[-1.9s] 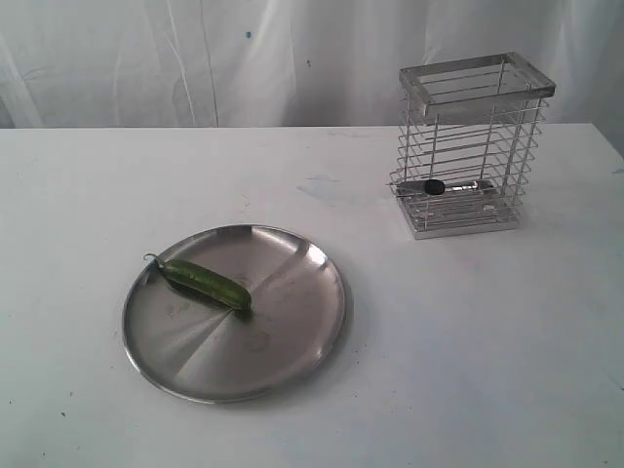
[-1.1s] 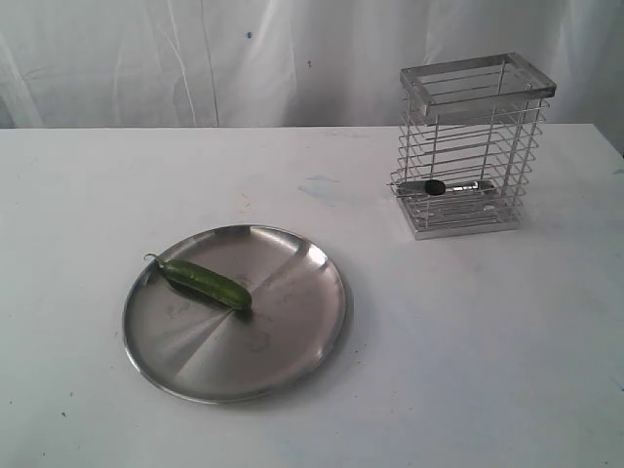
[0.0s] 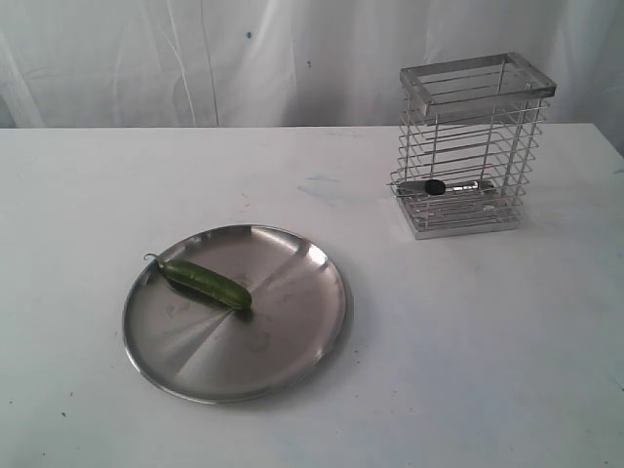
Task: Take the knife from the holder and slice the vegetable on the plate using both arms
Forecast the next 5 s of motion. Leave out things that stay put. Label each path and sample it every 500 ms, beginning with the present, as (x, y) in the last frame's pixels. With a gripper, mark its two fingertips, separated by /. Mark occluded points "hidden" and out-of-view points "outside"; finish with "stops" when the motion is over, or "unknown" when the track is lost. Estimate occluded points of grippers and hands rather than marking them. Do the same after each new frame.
robot's right gripper: outside (489, 229)/(489, 229) (342, 215)/(342, 215) (341, 198)/(348, 179) (386, 208)/(411, 163) (419, 222)/(445, 178) (422, 238)/(446, 195) (428, 221)/(452, 180) (435, 209)/(445, 194) (428, 211)/(438, 197) (436, 201)/(447, 187)

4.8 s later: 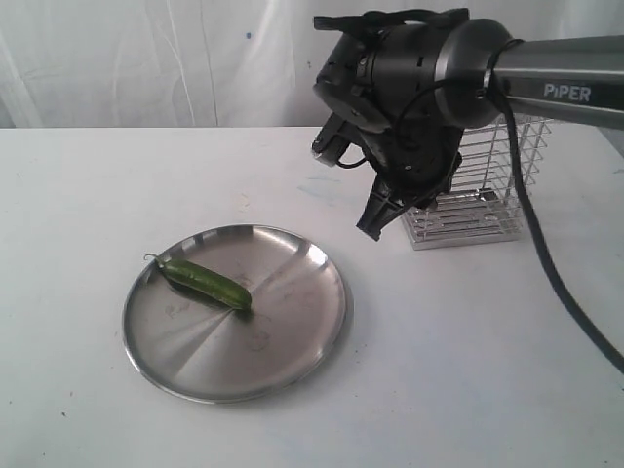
black-handled knife: hidden hidden (428, 181) (368, 226) (331, 270) (368, 288) (367, 304) (352, 290) (342, 268) (339, 241) (339, 231)
robot's left gripper: outside outside outside outside outside outside outside outside outside (246, 269)/(248, 268) (272, 307)/(275, 306)
robot's right gripper: (430, 207)/(440, 193) (464, 209)/(477, 195) (461, 188)/(478, 175) (349, 290)/(368, 283) (339, 283)/(359, 281) (386, 337)/(405, 334) (390, 359)/(409, 357) (387, 355)/(405, 349) (356, 306)/(373, 301) (347, 279)/(365, 277) (344, 282)/(362, 281)

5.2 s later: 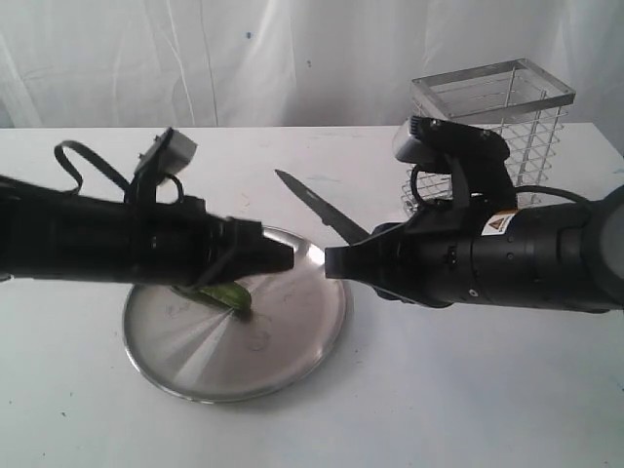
black-handled knife: (339, 224) (343, 204) (338, 229) (332, 241) (332, 255) (332, 257) (334, 269) (334, 267) (330, 296) (322, 318) (324, 320)
robot's left gripper: (290, 256)/(292, 255) (70, 241)/(73, 237) (186, 193)/(189, 194) (295, 307)/(297, 306) (330, 267)/(332, 265) (342, 270)/(344, 269) (313, 275)/(315, 274) (281, 285)/(283, 283) (266, 262)/(268, 260) stops
robot's right gripper: (345, 267)/(363, 267) (347, 250)/(365, 250) (344, 272)/(362, 271) (341, 284)/(358, 282) (338, 301)/(356, 299) (335, 339)/(353, 337) (336, 324)/(353, 323) (336, 316)/(354, 315) (337, 365)/(354, 363) (312, 351)/(329, 358) (308, 379)/(324, 386)

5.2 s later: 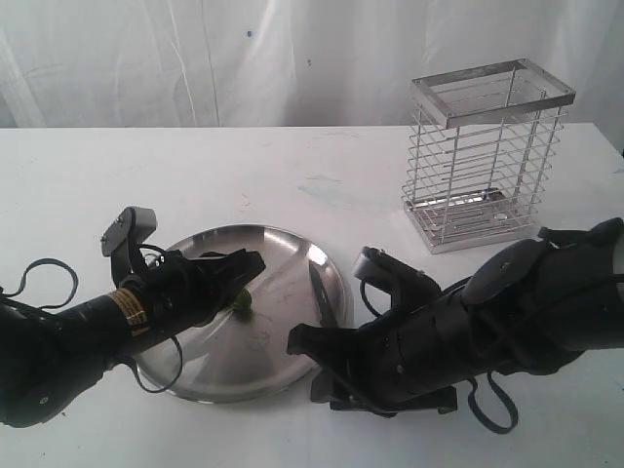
black-handled knife: (326, 319) (320, 331) (315, 341) stops
robot's left gripper: (264, 262)/(266, 260) (271, 268)/(273, 266) (282, 279)/(284, 278) (289, 289)/(291, 288) (291, 291)/(293, 290) (287, 285)/(289, 284) (228, 312)/(231, 312) (230, 314)/(233, 313) (225, 309)/(228, 308) (217, 305)/(220, 303) (217, 304)/(220, 303)
robot's right gripper: (309, 398)/(325, 405) (302, 385)/(333, 398) (310, 374)/(341, 386) (301, 361)/(332, 370) (299, 373)/(342, 378) (303, 358)/(346, 355) (328, 334)/(375, 325) (310, 370)/(357, 358) (302, 382)/(348, 370) (301, 386)/(346, 373) (303, 388)/(343, 377)

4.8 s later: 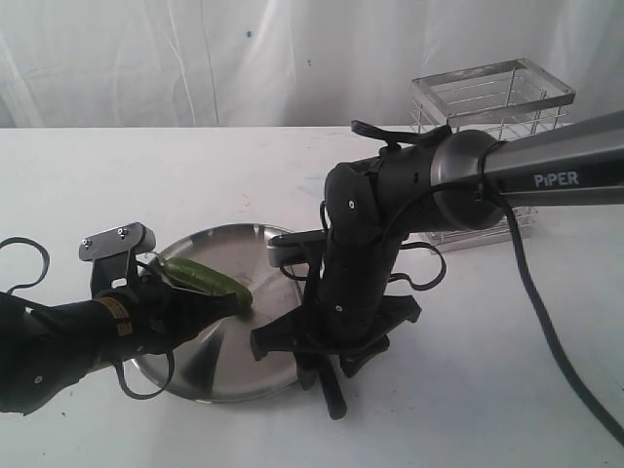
black-handled knife: (315, 343) (315, 343) (314, 341) (318, 322) (304, 285) (327, 287) (333, 257) (356, 252) (367, 259) (369, 260) (363, 252)
green cucumber: (206, 283) (206, 283) (206, 283) (205, 284) (205, 284) (205, 284) (205, 284) (205, 284) (205, 284) (205, 284) (207, 264)
robot's left gripper: (217, 304)/(220, 303) (217, 304)/(220, 303) (217, 304)/(219, 303) (197, 244)/(200, 243) (118, 181)/(122, 180) (208, 121)/(210, 120) outside (192, 219)/(192, 222) (220, 241)/(211, 289) (221, 254)/(213, 301) (219, 252)/(219, 278)
robot's right gripper: (303, 387)/(344, 376) (304, 390)/(345, 379) (309, 397)/(349, 385) (326, 372)/(343, 366) (313, 340)/(331, 335) (336, 337)/(353, 331) (352, 310)/(369, 304) (369, 304)/(385, 300) (377, 312)/(394, 307) (380, 314)/(397, 309) (375, 307)/(392, 302)

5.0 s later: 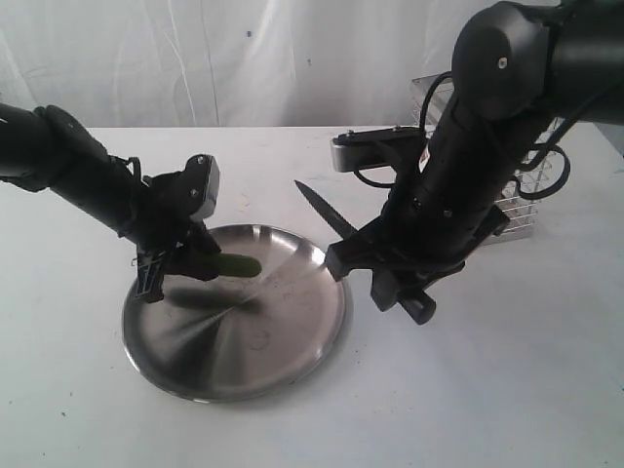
black-handled knife: (363, 252) (355, 226) (350, 238) (344, 259) (327, 280) (302, 301) (286, 314) (288, 313) (281, 326) (279, 326) (276, 334)
green cucumber: (207, 264) (219, 296) (221, 303) (221, 304) stops
robot's left gripper: (219, 252)/(219, 278) (230, 294)/(246, 309) (222, 293)/(241, 310) (221, 251)/(245, 273) (199, 158)/(202, 159) (260, 156)/(262, 156) (274, 203)/(276, 203) (284, 213)/(286, 213) (285, 212)/(287, 212) (286, 224)/(288, 223) (287, 227)/(288, 227)
robot's right gripper: (375, 307)/(392, 302) (356, 276)/(373, 274) (354, 278)/(370, 276) (355, 286)/(372, 283) (302, 358)/(320, 354) (295, 363)/(312, 360) (294, 367)/(311, 364) (293, 366)/(310, 361) (295, 372)/(312, 366) (293, 371)/(310, 366) (289, 384)/(307, 379)

